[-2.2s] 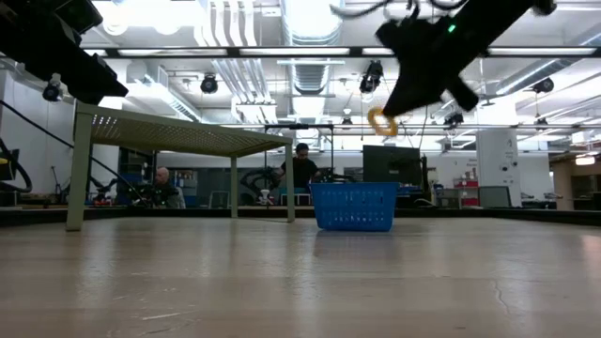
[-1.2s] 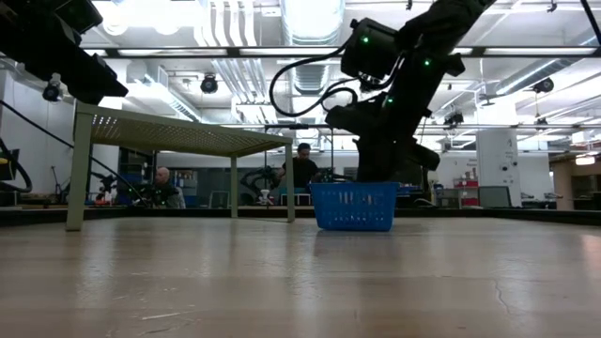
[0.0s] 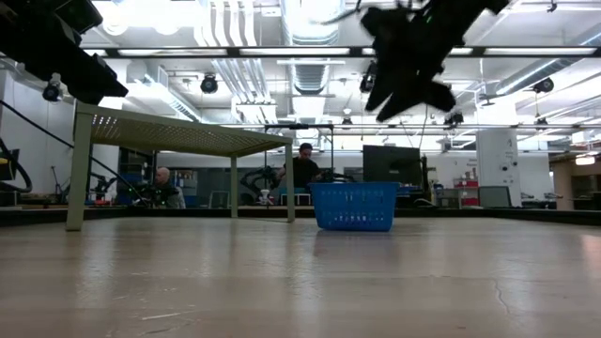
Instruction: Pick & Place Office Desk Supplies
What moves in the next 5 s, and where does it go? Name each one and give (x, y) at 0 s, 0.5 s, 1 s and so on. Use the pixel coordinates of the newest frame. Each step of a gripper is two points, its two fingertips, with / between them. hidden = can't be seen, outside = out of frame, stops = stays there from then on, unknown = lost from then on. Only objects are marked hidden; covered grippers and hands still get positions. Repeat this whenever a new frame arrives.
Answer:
black ring: hidden hidden hidden hidden hidden hidden hidden hidden hidden (444, 88) (393, 100)
robot's right gripper: (370, 114)/(379, 122) (484, 92)/(482, 102) outside outside outside outside outside outside outside (472, 86)/(472, 87) (394, 86)/(394, 87)

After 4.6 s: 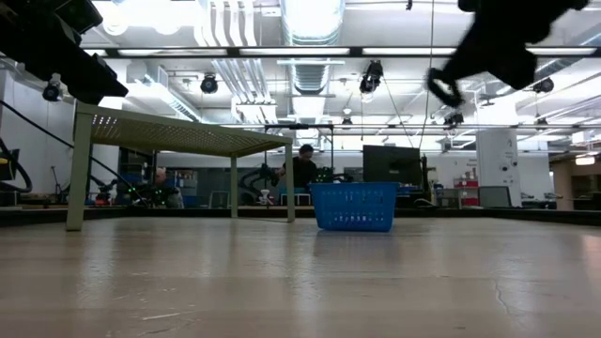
black ring: (444, 88) (380, 103) hidden hidden hidden hidden hidden hidden hidden hidden hidden
robot's right gripper: (446, 80)/(446, 81) (387, 94)/(387, 94) (367, 156)/(367, 156) (362, 183)/(363, 183) (356, 177)/(367, 185) (353, 145)/(363, 155) (376, 73)/(380, 87) outside/(472, 19) outside/(524, 18) outside outside

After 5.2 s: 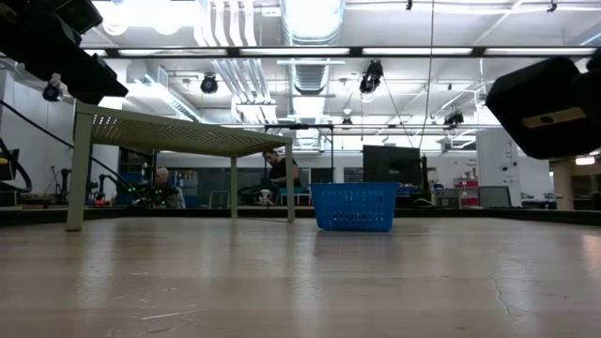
robot's right gripper: outside outside outside outside (574, 134)/(574, 134) outside/(566, 127) outside/(564, 187) outside outside outside/(595, 223) outside/(584, 240)

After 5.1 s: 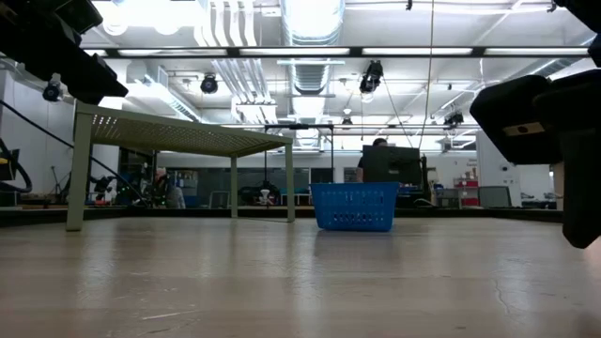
blue ring: hidden hidden hidden hidden hidden (575, 266) (425, 103) (373, 78) (367, 138) (361, 160) (355, 182)
robot's right gripper: outside/(581, 239) outside/(592, 246) outside outside outside (560, 265)/(550, 262) (409, 122)/(405, 122) (370, 87)/(370, 89) (370, 156)/(371, 157) (361, 196)/(363, 197) (359, 194)/(360, 195)

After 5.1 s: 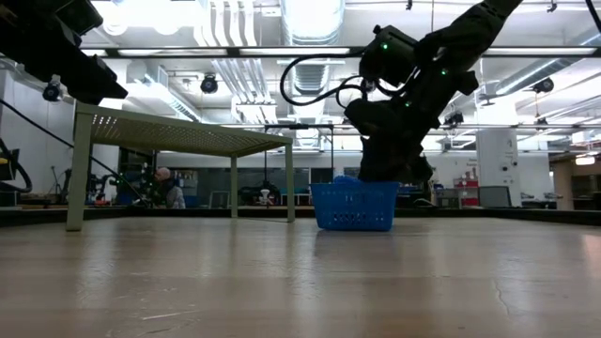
robot's right gripper: (359, 194)/(360, 195) (356, 192)/(365, 198) (356, 191)/(368, 200) (335, 139)/(342, 149) (326, 26)/(326, 29) outside (377, 50)/(377, 50) (389, 95)/(389, 96) (377, 140)/(379, 142) (365, 173)/(372, 177) (368, 187)/(371, 190)

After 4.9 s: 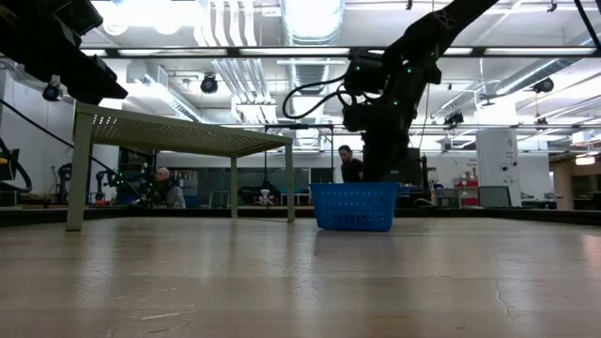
blue plastic basket: (354, 206) (354, 206) (352, 206) (370, 183) (371, 117) (362, 87) (341, 72) (302, 77) (264, 82) (250, 94) (249, 108)
robot's right gripper: (366, 181)/(371, 185) (370, 201)/(373, 203) (374, 204)/(374, 204) (381, 177)/(381, 177) (360, 125)/(360, 125) (350, 93)/(350, 93) (331, 88)/(330, 88) (313, 93)/(313, 94) (280, 93)/(280, 93) (277, 101)/(277, 102) (277, 120)/(277, 120)

